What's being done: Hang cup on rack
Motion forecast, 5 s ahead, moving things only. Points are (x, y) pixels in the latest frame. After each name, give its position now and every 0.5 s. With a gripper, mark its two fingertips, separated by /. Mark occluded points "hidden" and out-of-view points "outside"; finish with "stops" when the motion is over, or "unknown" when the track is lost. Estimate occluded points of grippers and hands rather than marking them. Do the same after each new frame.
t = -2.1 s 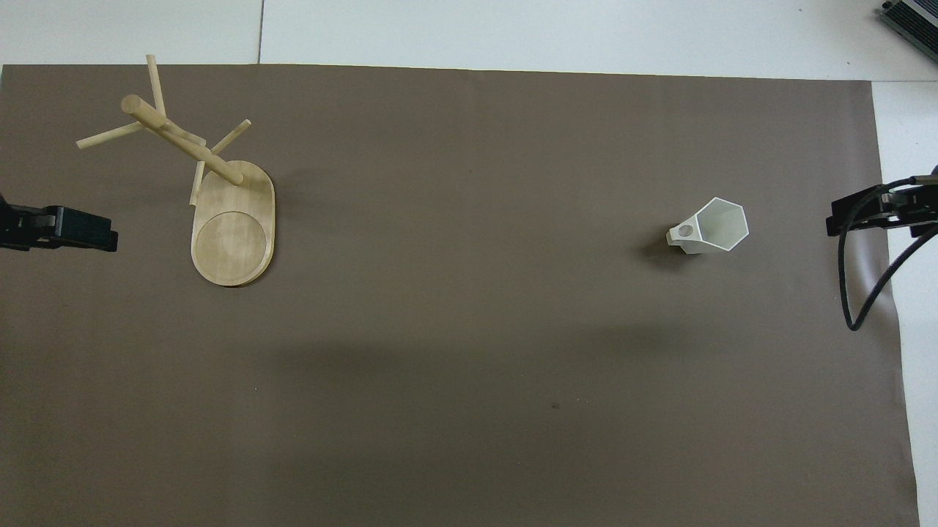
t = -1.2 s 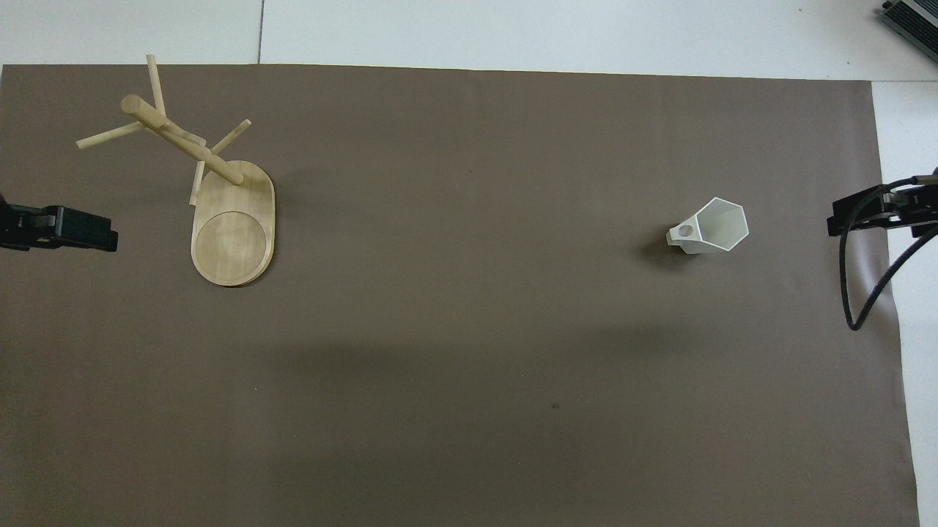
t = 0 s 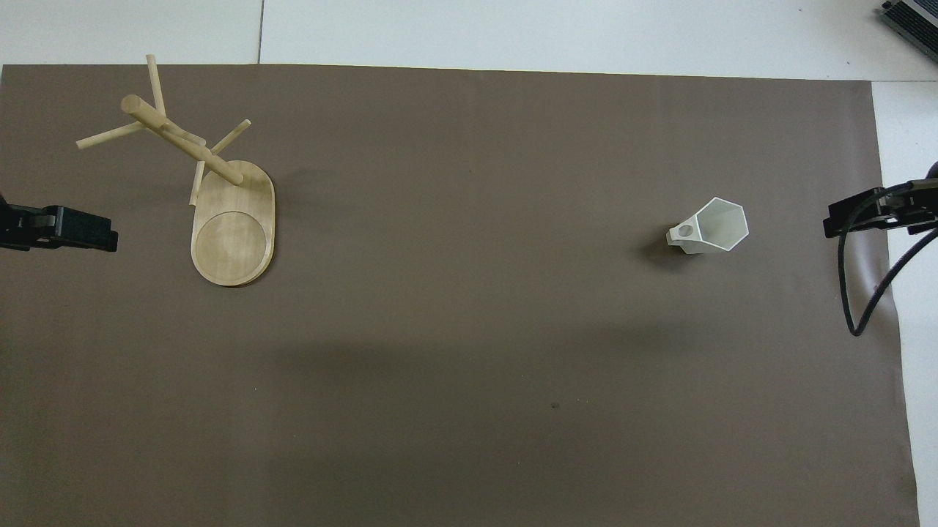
robot's right gripper: (907, 217)/(829, 221) (883, 215)/(808, 219) (841, 218)/(775, 221) (812, 207)/(752, 208) (788, 215)/(733, 215) (777, 227)/(723, 226) (774, 231)/(721, 230) (760, 234)/(728, 233) (751, 234)/(736, 234) (746, 233)/(742, 233) (753, 224)/(749, 224)

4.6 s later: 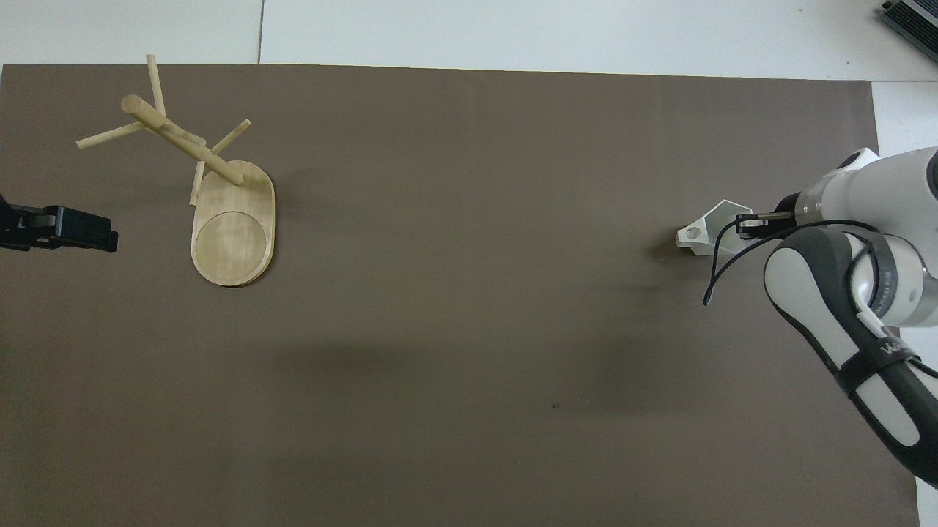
white faceted cup: (718, 230) (727, 218) (736, 206) (727, 198) (742, 198) (756, 199) (774, 199) (734, 203) (645, 208) (537, 214) (443, 238)
robot's left gripper: (104, 242)/(20, 242) (104, 242)/(20, 243) (104, 242)/(20, 242) (123, 252)/(41, 263) (170, 262)/(104, 301) (218, 277)/(167, 335) (230, 257)/(204, 334) (249, 227)/(247, 308) (279, 212)/(285, 289) (292, 189)/(305, 261) (305, 180)/(319, 250)
robot's right gripper: (746, 233)/(742, 232) (755, 222)/(751, 222) (765, 210)/(761, 210) (761, 204)/(756, 203) (781, 204)/(776, 204) (806, 204)/(800, 204) (826, 205)/(820, 205) (773, 205)/(768, 205) (675, 214)/(671, 213) (546, 225)/(541, 224) (477, 255)/(472, 254)

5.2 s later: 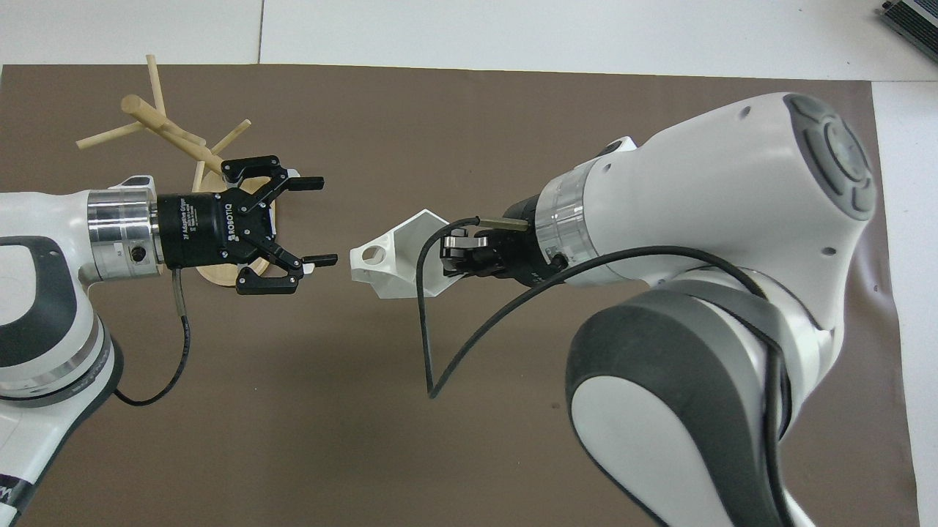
white faceted cup: (406, 256) (381, 275) (377, 281) (378, 280) (378, 280) (378, 280) (378, 280) (377, 278) (375, 280) (360, 278) (326, 256)
robot's left gripper: (318, 185)/(330, 255) (337, 199)/(345, 270) (305, 234)/(301, 305) (317, 251)/(311, 322) (327, 247)/(322, 319) (360, 252)/(356, 325) (368, 257)/(364, 328) (370, 265)/(367, 320) (365, 271)/(362, 325) (344, 270)/(344, 320) (307, 260)/(318, 300)
robot's right gripper: (452, 268)/(447, 268) (430, 286)/(425, 286) (427, 290)/(421, 289) (427, 289)/(422, 289) (427, 289)/(422, 289) (427, 289)/(422, 289) (427, 289)/(422, 289) (426, 289)/(421, 289) (433, 290)/(415, 288) (465, 292)/(393, 282) (468, 289)/(396, 279)

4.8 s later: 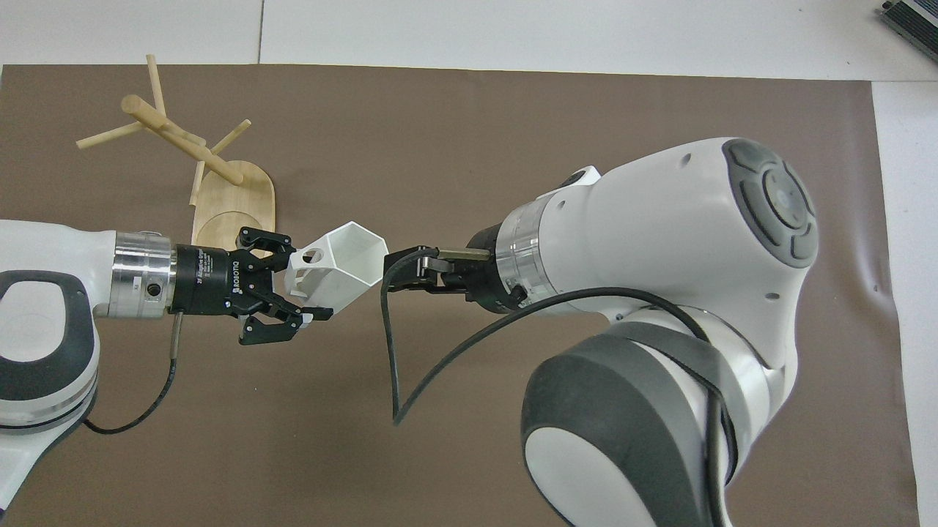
white faceted cup: (337, 268) (307, 235) (278, 215) (249, 196) (234, 180) (230, 171) (231, 164) (226, 158) stops
robot's left gripper: (319, 266)/(325, 310) (284, 242)/(303, 276) (259, 227)/(283, 256) (230, 211)/(258, 236) (212, 195)/(244, 218) (213, 190)/(247, 211) (212, 184)/(246, 204) (207, 179)/(243, 197) (202, 177)/(238, 192) (209, 179)/(244, 193) (218, 182)/(251, 193)
robot's right gripper: (465, 291)/(394, 281) (486, 272)/(416, 267) (558, 221)/(494, 228) (671, 174)/(611, 189) (758, 156)/(700, 184) (838, 155)/(778, 187) (903, 166)/(831, 189) (916, 180)/(840, 184) (914, 199)/(839, 198) (920, 206)/(844, 204) (925, 198)/(847, 196)

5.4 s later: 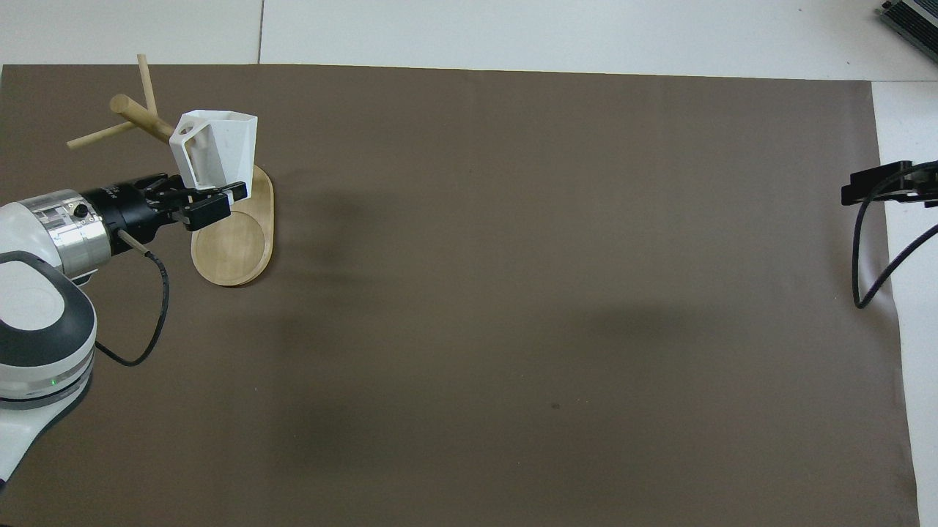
robot's left gripper: (204, 177)/(236, 187) (204, 179)/(236, 188) (194, 178)/(230, 185) (186, 190)/(230, 210) (117, 206)/(164, 248) (64, 200)/(86, 268) (41, 191)/(24, 263) (12, 212)/outside (25, 240)/outside (57, 245)/outside (68, 246)/outside

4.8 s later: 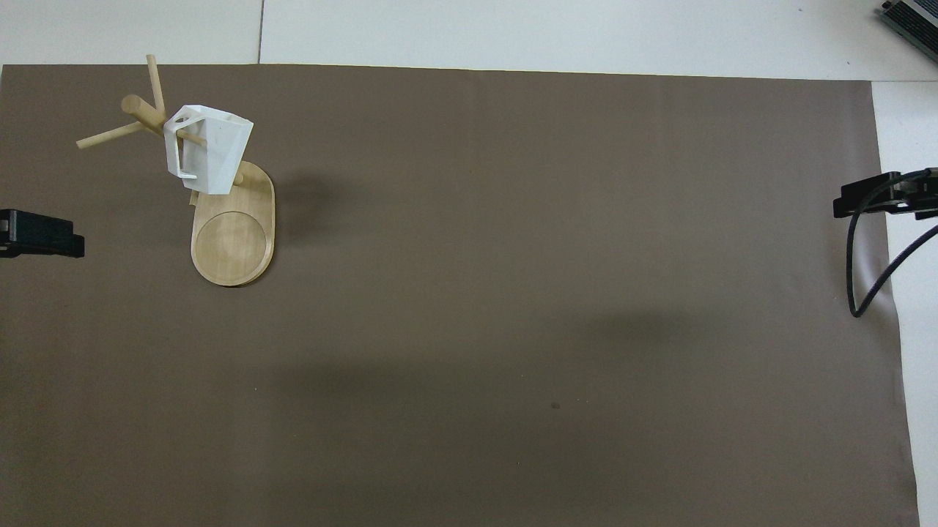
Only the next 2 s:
robot's left gripper: (68, 246)/outside (84, 250)/outside (123, 258)/(35, 262) stops

